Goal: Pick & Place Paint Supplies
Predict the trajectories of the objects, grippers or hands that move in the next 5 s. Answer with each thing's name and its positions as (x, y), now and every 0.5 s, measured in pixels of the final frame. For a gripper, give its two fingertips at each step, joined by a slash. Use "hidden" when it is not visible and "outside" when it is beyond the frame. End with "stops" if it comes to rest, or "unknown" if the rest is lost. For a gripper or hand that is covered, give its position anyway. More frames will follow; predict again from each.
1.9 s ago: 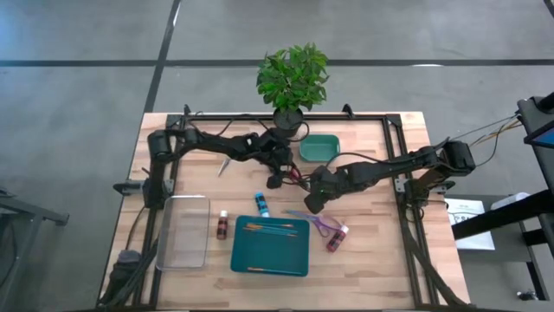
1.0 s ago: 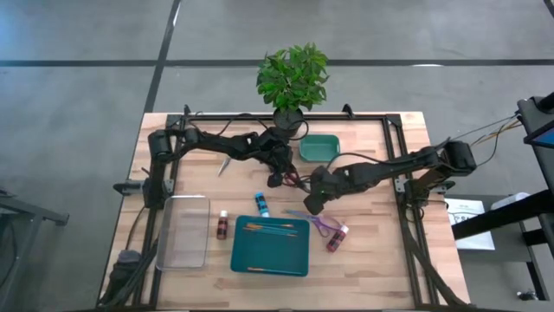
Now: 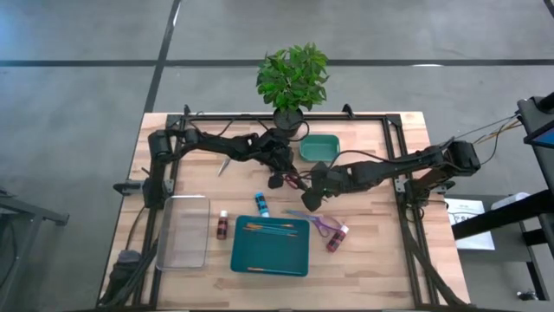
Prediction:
red-handled scissors: (303, 186) (296, 183) (281, 185) (250, 200) (218, 218) (201, 231) (187, 236) (184, 231) (183, 227) (185, 227) (190, 228)
robot's left gripper: (296, 171)/(296, 173) (291, 169)/(291, 171) (272, 165)/(272, 167) (244, 181)/(244, 183) (206, 192)/(206, 194) (198, 209)/(197, 211) (192, 213)/(191, 215) (184, 215)/(183, 216) (184, 206)/(183, 207) (184, 203)/(182, 206) (184, 201)/(182, 207)
robot's right gripper: (304, 194)/(315, 185) (314, 182)/(325, 173) (320, 176)/(331, 167) (320, 179)/(331, 169) (320, 181)/(331, 171) stops

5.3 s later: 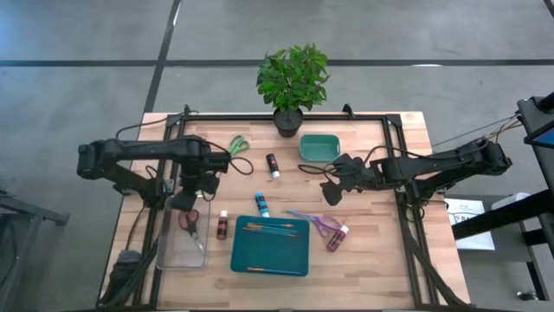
robot's left gripper: (191, 198)/(188, 204) (224, 171)/(227, 177) (223, 168)/(227, 173) (219, 162)/(223, 167) (220, 167)/(224, 172) (218, 169)/(223, 174) (219, 169)/(223, 174) (219, 169)/(222, 173) (221, 171)/(221, 171) (223, 169)/(223, 170) (224, 168)/(225, 168)

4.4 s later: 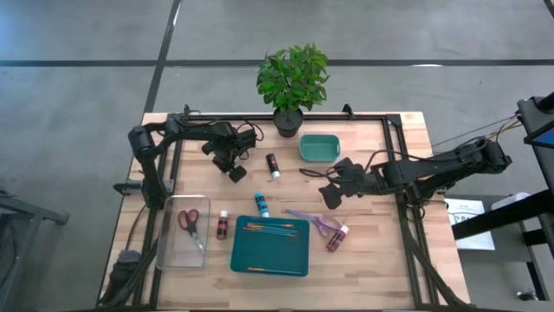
green-handled scissors: (233, 153) (240, 153) (244, 153) (242, 151) (241, 148) (246, 149) (246, 153) (227, 169) (206, 191) (191, 211) (190, 224)
robot's left gripper: (223, 170)/(223, 170) (224, 168)/(224, 168) (222, 168)/(225, 171) (224, 171)/(224, 171) (227, 170)/(227, 170) (230, 169)/(230, 169) (230, 179)/(230, 179) (210, 198)/(210, 198) (186, 225)/(186, 225) (170, 245)/(170, 245) (171, 259)/(171, 259)

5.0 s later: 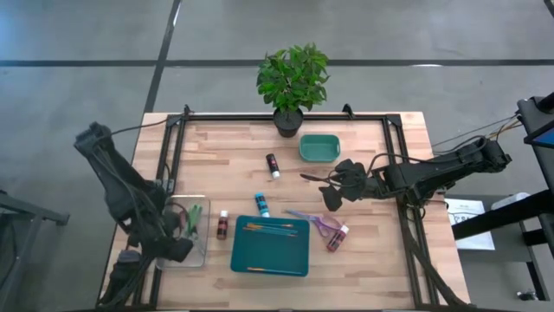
green-handled scissors: (190, 224) (190, 225) (192, 226) (200, 229) stops
robot's left gripper: (171, 259)/(171, 259) (171, 260)/(171, 260) (172, 259)/(172, 259) (170, 257)/(175, 259) (171, 255)/(175, 258) (180, 247)/(183, 249) (187, 241)/(190, 244) (198, 232)/(200, 234) stops
robot's right gripper: (319, 188)/(329, 179) (319, 188)/(329, 179) (319, 188)/(329, 179) (319, 188)/(329, 179) (319, 189)/(329, 179) (333, 221)/(335, 205) (333, 222)/(331, 205) (332, 220)/(332, 205) (325, 226)/(326, 210) (322, 226)/(322, 211) (324, 221)/(326, 207)

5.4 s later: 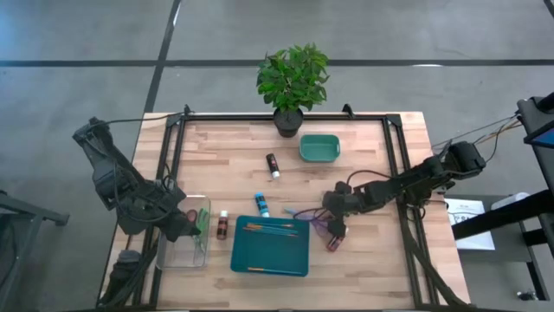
purple-handled scissors: (315, 221) (315, 217) (312, 210) (301, 196) (287, 189) (276, 181) (285, 169) (285, 169) (274, 175) (269, 178) (253, 187)
robot's left gripper: (199, 231)/(201, 233) (199, 231)/(201, 233) (199, 231)/(201, 233) (215, 220)/(216, 221) (246, 199)/(249, 200) (261, 185)/(263, 186) (260, 187)/(262, 189) (258, 170)/(262, 173) (264, 163)/(267, 165) (265, 159)/(266, 160) (263, 162)/(263, 162)
robot's right gripper: (323, 219)/(326, 207) (325, 214)/(325, 213) (324, 210)/(324, 210) (315, 195)/(315, 195) (297, 190)/(297, 190) (291, 182)/(291, 182) (299, 172)/(299, 172) (297, 171)/(297, 171) (289, 176)/(289, 176) (284, 179)/(284, 179) (288, 181)/(289, 178)

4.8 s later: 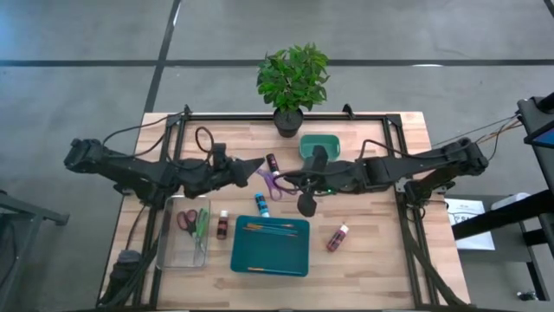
purple-handled scissors: (268, 179) (229, 200) (202, 217) (191, 225) (185, 231) (186, 233) (188, 238) stops
robot's left gripper: (265, 160)/(265, 160) (249, 174)/(249, 174) (202, 199)/(202, 199) (194, 215)/(194, 215) (193, 220)/(194, 221) (195, 221)/(196, 222) (193, 221)/(197, 225) (195, 225)/(202, 230) (218, 201)/(225, 205) (225, 183)/(231, 188) (219, 193)/(226, 197)
robot's right gripper: (285, 178)/(285, 178) (295, 181)/(298, 171) (301, 177)/(305, 165) stops

